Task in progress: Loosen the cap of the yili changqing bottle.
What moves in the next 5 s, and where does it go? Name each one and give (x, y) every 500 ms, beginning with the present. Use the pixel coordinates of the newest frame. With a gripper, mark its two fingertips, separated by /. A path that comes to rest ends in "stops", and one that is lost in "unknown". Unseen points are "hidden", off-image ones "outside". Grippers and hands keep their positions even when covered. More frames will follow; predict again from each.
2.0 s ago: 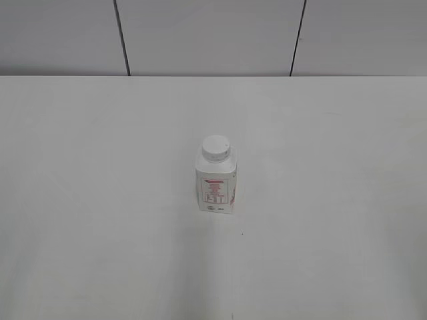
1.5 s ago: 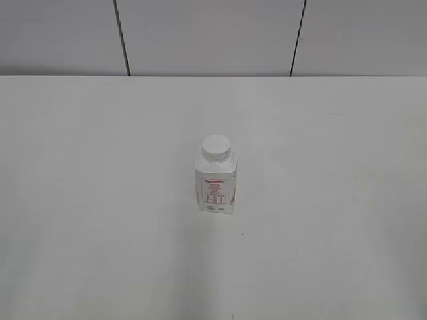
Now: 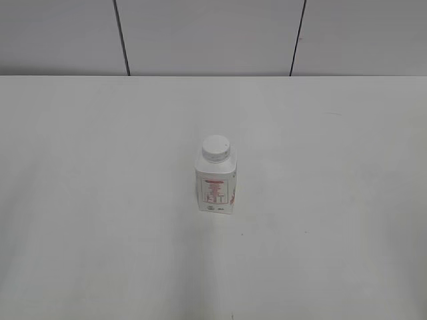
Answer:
robot's left gripper: outside outside outside outside outside (36, 131)/(61, 139) (127, 154)/(134, 171) (173, 162)/(178, 190) (194, 164)/(199, 191) (212, 167)/(217, 194) (218, 170)/(223, 196)

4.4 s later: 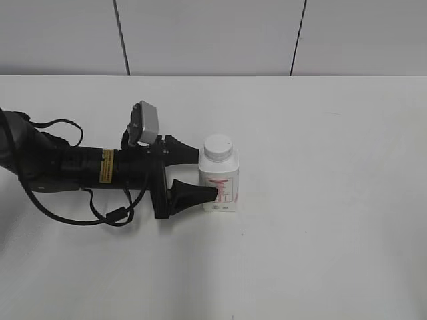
robot's left gripper: (209, 166)/(214, 193) (219, 169)/(224, 196) (220, 174)/(223, 194) (220, 175)/(223, 194) (220, 177)/(223, 197) (220, 178)/(223, 198) (221, 180)/(222, 200) stops
robot's right gripper: outside outside outside outside outside (351, 127)/(370, 110) (266, 121)/(285, 106) (226, 130)/(247, 119) (217, 143)/(242, 136) (206, 139)/(232, 135) (205, 130)/(235, 128)

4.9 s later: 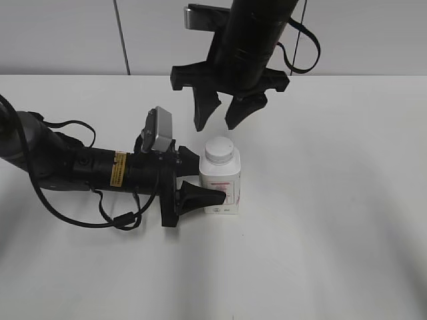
robot's right gripper: (200, 126)/(228, 125) (203, 132)/(238, 132) (205, 142)/(239, 142) (204, 146)/(239, 145) (205, 147)/(240, 143) (204, 153)/(237, 149) (208, 154)/(234, 150) (217, 161)/(225, 143) (221, 161)/(219, 140) (219, 157)/(222, 131) (200, 139)/(234, 132)

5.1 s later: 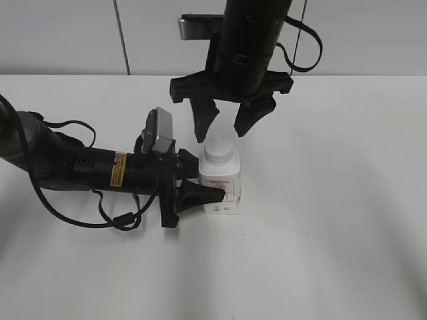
robot's right gripper: (201, 137)/(236, 133) (200, 146)/(234, 143) (204, 153)/(238, 148) (208, 152)/(233, 147) (214, 158)/(225, 141) (218, 160)/(217, 140) (214, 162)/(212, 139) (213, 152)/(216, 126) (203, 136)/(236, 128) (198, 147)/(234, 143) (201, 151)/(236, 146)

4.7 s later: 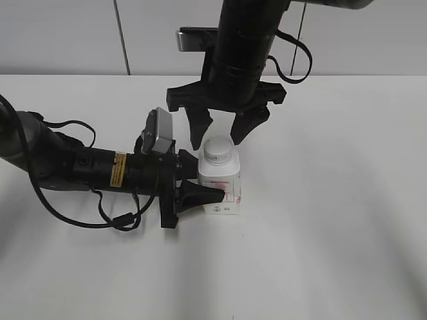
white bottle cap: (218, 148) (219, 148) (219, 148) (219, 147) (220, 146) (222, 145) (222, 140) (220, 133) (219, 127) (232, 116) (261, 103)
robot's right gripper: (197, 144)/(232, 140) (202, 156)/(235, 150) (210, 158)/(235, 150) (220, 161)/(220, 141) (222, 160)/(220, 140) (225, 153)/(222, 132) (231, 145)/(220, 125) (232, 142)/(223, 122) (210, 139)/(222, 121) (205, 131)/(231, 127) (248, 103)/(274, 99)

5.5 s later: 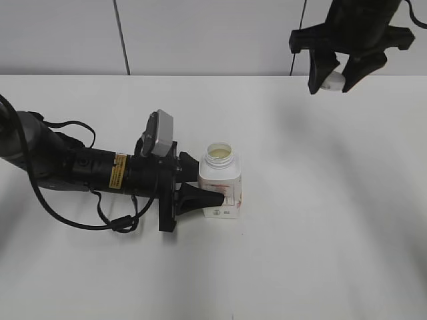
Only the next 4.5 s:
white bottle cap: (332, 81) (327, 124) (322, 167) (316, 190) (311, 199) stops
robot's left gripper: (221, 188)/(221, 204) (221, 188)/(221, 204) (221, 188)/(221, 204) (221, 188)/(221, 204) (221, 188)/(221, 204) (220, 184)/(220, 212) (188, 179)/(187, 205) (160, 134)/(162, 162) (105, 77)/(122, 96) (28, 44)/(56, 60)
robot's right gripper: (315, 91)/(341, 89) (321, 171)/(348, 170) (307, 186)/(331, 185) (304, 189)/(329, 188) (295, 192)/(332, 192) (294, 194)/(330, 193) (294, 194)/(330, 194) (293, 152)/(329, 152) (314, 127)/(352, 121) (355, 109)/(397, 95)

